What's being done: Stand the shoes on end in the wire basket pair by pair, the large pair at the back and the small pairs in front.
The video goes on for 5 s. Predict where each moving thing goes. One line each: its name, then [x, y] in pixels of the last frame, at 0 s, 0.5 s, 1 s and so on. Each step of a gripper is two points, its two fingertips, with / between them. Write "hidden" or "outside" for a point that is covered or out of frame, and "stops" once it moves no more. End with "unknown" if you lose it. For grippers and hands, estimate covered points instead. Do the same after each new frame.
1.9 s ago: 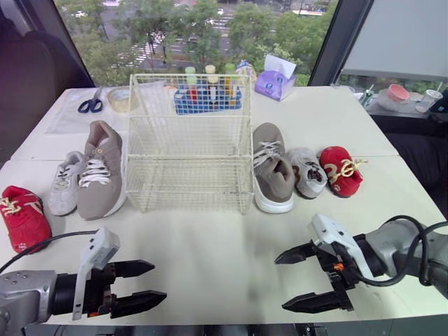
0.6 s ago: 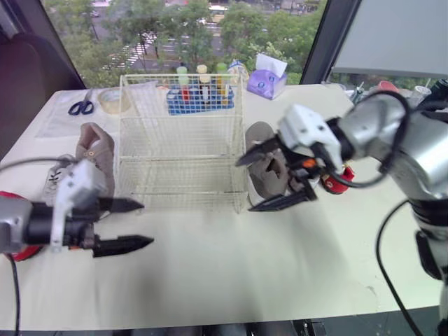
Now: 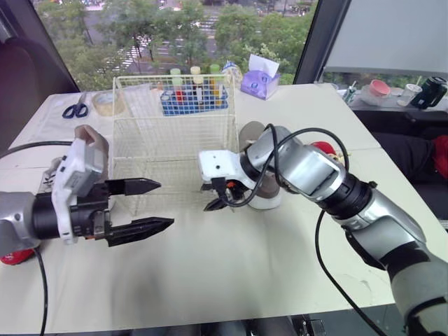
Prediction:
cream wire basket: [174, 144] [164, 144] [162, 143] [160, 142] [160, 142] [162, 143] [162, 143] [161, 141] stops
large taupe sneaker: [260, 165] [253, 165] [253, 165] [254, 165] [253, 166] [253, 166] [254, 148] [259, 55] [248, 39] [227, 38] [196, 26]
left gripper: [162, 185]/[175, 220] [174, 186]/[186, 222] [180, 199]/[195, 230] [187, 211]/[204, 239] [185, 220]/[203, 249] [183, 211]/[199, 241] [175, 169]/[188, 195] [134, 51]/[144, 57] [146, 8]/[157, 11] [159, 12]/[169, 11] [147, 15]/[151, 13]
right gripper: [200, 188]/[203, 211] [209, 184]/[219, 193] [238, 156]/[233, 166] [267, 127]/[246, 140] [271, 144]/[249, 153] [265, 168]/[253, 174] [272, 152]/[265, 159] [300, 60]/[289, 73] [291, 47]/[282, 62] [280, 49]/[272, 65] [258, 33]/[249, 43]

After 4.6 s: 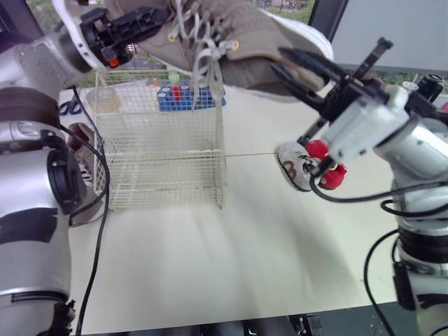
cream wire basket: [160, 139] [163, 139] [165, 138] [168, 138] [165, 138] [159, 140] [153, 141] [148, 142] [147, 143] [148, 143] [156, 141]
large taupe sneaker: [223, 38] [190, 24] [157, 9] [159, 10] [165, 22] [169, 25] [172, 36] [170, 62] [170, 88] [171, 91] [182, 89]
large taupe sneaker: [81, 176] [84, 175] [86, 173] [89, 172] [87, 173] [82, 176] [76, 180] [72, 182] [71, 183] [72, 182] [80, 176]
small white sneaker: [298, 166] [299, 166] [299, 166] [300, 167] [298, 166] [295, 164] [292, 164] [289, 163] [288, 163] [288, 163] [293, 164]
small white sneaker: hidden hidden [53, 186] [54, 185] [52, 186] [47, 189] [39, 194] [34, 197] [33, 197] [35, 197] [44, 191]
small red shoe: [325, 165] [325, 165] [325, 165] hidden [324, 165] [321, 162] [317, 161] hidden [314, 160] [314, 161] [319, 163]
left gripper: [161, 14]/[170, 13] [144, 15]/[146, 13] [126, 17]/[122, 13] [138, 29]/[135, 24] [151, 50]/[150, 51] [152, 78]/[163, 95] [106, 120]/[127, 137] [93, 148]/[119, 165] [102, 144]/[128, 159] [57, 136]/[72, 137] [65, 133]/[72, 135]
right gripper: [278, 49]/[270, 65] [253, 29]/[244, 38] [227, 8]/[218, 11] [204, 0]/[197, 0] [207, 0]/[200, 0] [207, 4]/[199, 6] [201, 21]/[190, 35] [192, 44]/[178, 72] [211, 44]/[196, 75] [232, 102]/[238, 144] [228, 142]/[231, 185]

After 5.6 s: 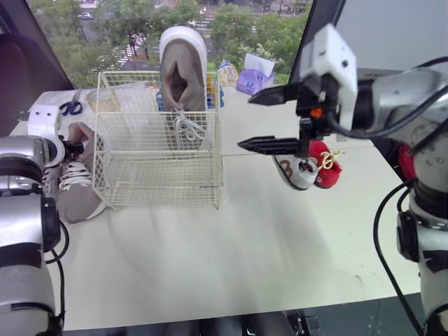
cream wire basket: [158, 140] [158, 140] [158, 139] [166, 138] [167, 139] [167, 139] [167, 139] [168, 140] [169, 141] [169, 141] [166, 144]
large taupe sneaker: [185, 89] [185, 88] [185, 87] [193, 88] [193, 89] [193, 89] [193, 89] [194, 90] [195, 91] [199, 92] [195, 94]
large taupe sneaker: [81, 175] [68, 147] [20, 43] [104, 16] [128, 36] [135, 35] [141, 36] [143, 62] [145, 87] [150, 90] [147, 93]
small white sneaker: [46, 189] [46, 189] [49, 188] hidden [56, 183] [57, 183] [57, 183] stops
left gripper: [74, 146]/[83, 148] [76, 149]/[85, 155] outside [68, 1]/[88, 6] [105, 7]/[125, 27] [112, 5]/[129, 25] [112, 3]/[126, 24] [109, 52]/[131, 61] [106, 100]/[135, 97] [108, 135]/[139, 141] [190, 210]/[211, 236]
right gripper: [247, 101]/[237, 144] [262, 90]/[249, 128] [284, 66]/[270, 99] [292, 60]/[276, 92] [305, 59]/[288, 91] [307, 50]/[289, 83] [313, 29]/[293, 66] [298, 66]/[279, 97] [283, 102]/[266, 128] [296, 126]/[273, 145] [316, 164]/[290, 173]

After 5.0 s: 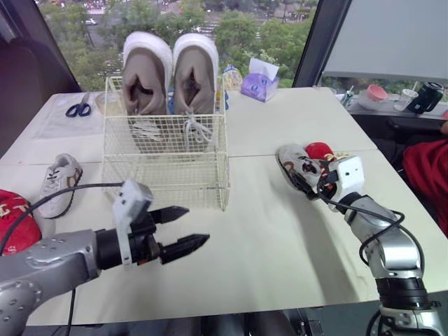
cream wire basket: [166, 144] [164, 144] [161, 145] [166, 143] [165, 142] [164, 142] [164, 142] [165, 142] [163, 142] [155, 144] [157, 144]
large taupe sneaker: [195, 94] [192, 95] [189, 96] [194, 93] [193, 92] [192, 92] [194, 91] [194, 92] [192, 92] [183, 94] [186, 92]
large taupe sneaker: [147, 93] [144, 94] [141, 95] [145, 93] [143, 90] [142, 90] [144, 89] [145, 89] [143, 90] [134, 93] [136, 92]
small white sneaker: [299, 167] [296, 166] [297, 144] [313, 58] [260, 46] [251, 49] [214, 8] [240, 14] [240, 23] [235, 40] [205, 98]
small white sneaker: [59, 186] [57, 188] [55, 190] [57, 187] hidden hidden [55, 187] [56, 186] [53, 187] [46, 193] [48, 192]
left gripper: [190, 210]/[211, 236] [194, 210]/[212, 237] [178, 169]/[194, 189] [151, 63]/[162, 65] [188, 32]/[199, 39] [188, 29]/[198, 36] [153, 5]/[153, 6] [187, 25]/[193, 21] [198, 38]/[207, 36] [159, 123]/[183, 134] [127, 168]/[152, 185]
right gripper: [316, 164]/[290, 173] [311, 167]/[294, 174] [314, 145]/[307, 149] [337, 56]/[333, 68] [302, 36]/[292, 53] [288, 42]/[280, 60] [343, 7]/[323, 25] [333, 0]/[302, 6] [309, 0]/[288, 1] [282, 0]/[270, 6] [220, 62]/[214, 81]

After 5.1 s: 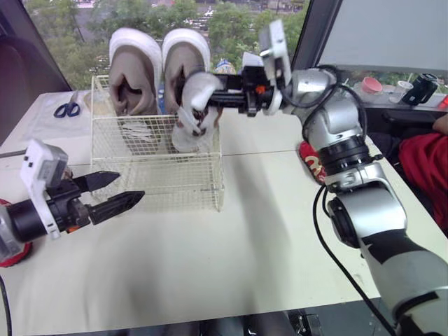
cream wire basket: [158, 144] [158, 143] [158, 143] [158, 143] [158, 142] [158, 142] [161, 141] [164, 141] [167, 141] [174, 140] [174, 140]
large taupe sneaker: [187, 92] [188, 91] [189, 91] [189, 91] [190, 90] [189, 90] [193, 90] [196, 90] [199, 90] [206, 91] [206, 91]
large taupe sneaker: [137, 92] [137, 91] [138, 91] [139, 90] [139, 90] [138, 90] [142, 88] [146, 88] [150, 89] [158, 88] [158, 88]
small white sneaker: [198, 112] [198, 124] [198, 136] [198, 141] [199, 141] [198, 141] [201, 141] [204, 141] [206, 141] [211, 140] [211, 140]
small white sneaker: [49, 191] [50, 191] [51, 190] [50, 190] [49, 190] [48, 190] [23, 148] [18, 107] [87, 80] [134, 107] [152, 116]
small red shoe: [320, 163] [320, 163] [321, 163] [321, 162] [321, 162] [321, 162] [324, 163] [326, 165] [327, 165] [333, 167] [333, 167]
left gripper: [121, 174]/[146, 192] [86, 169]/[105, 180] [51, 163]/[64, 167] [40, 162]/[55, 161] [46, 162]/[69, 161] [50, 170]/[76, 175] [22, 124]/[38, 132] [13, 85]/[24, 90] [75, 81]/[96, 64] [128, 104]/[151, 98] [148, 118]/[171, 116]
right gripper: [206, 78]/[201, 99] [225, 100]/[227, 131] [243, 121]/[254, 162] [255, 135]/[267, 180] [263, 144]/[272, 189] [262, 136]/[267, 181] [263, 123]/[267, 162] [263, 115]/[266, 148] [264, 127]/[266, 153] [274, 129]/[274, 154] [277, 141]/[277, 166]

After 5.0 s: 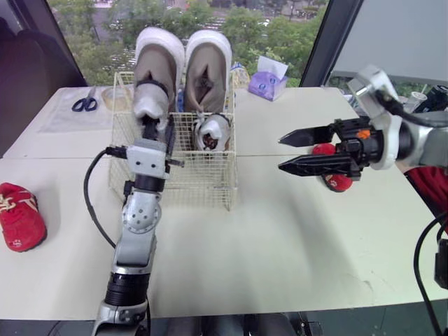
cream wire basket: [174, 140] [174, 140] [172, 140] [170, 141] [167, 143] [162, 144] [159, 146] stops
large taupe sneaker: [206, 91] [206, 91] [205, 91] [203, 92] [199, 94] [194, 95] [189, 96] [188, 94] stops
large taupe sneaker: [158, 88] [158, 88] [156, 89] [154, 90] [150, 93] [145, 95] [140, 96] [137, 95] stops
small white sneaker: [211, 140] [211, 140] [210, 140] [208, 141] [204, 142] [200, 143] stops
small white sneaker: [152, 116] [158, 137] [156, 138] [153, 139] [150, 141] [146, 143] [142, 145] stops
small red shoe: [333, 167] [333, 167] [331, 166] [330, 165] [327, 164] [323, 162] [345, 96] [317, 10] [241, 25] [210, 17] [178, 0]
left gripper: [148, 118]/[171, 116] [141, 140]/[173, 156] [155, 163]/[180, 185] [174, 188]/[193, 218] [196, 207]/[213, 244] [190, 198]/[208, 232] [157, 121]/[176, 142] [132, 13]/[145, 15] [163, 0]/[175, 1] [162, 0]/[171, 1] [140, 0]/[147, 0]
right gripper: [277, 141]/[277, 166] [281, 155]/[278, 176] [316, 154]/[299, 168] [345, 156]/[319, 164] [346, 170]/[322, 173] [337, 172]/[314, 172] [338, 102]/[318, 102] [306, 12]/[286, 24] [261, 33]/[239, 56] [291, 22]/[273, 35] [339, 0]/[326, 0]

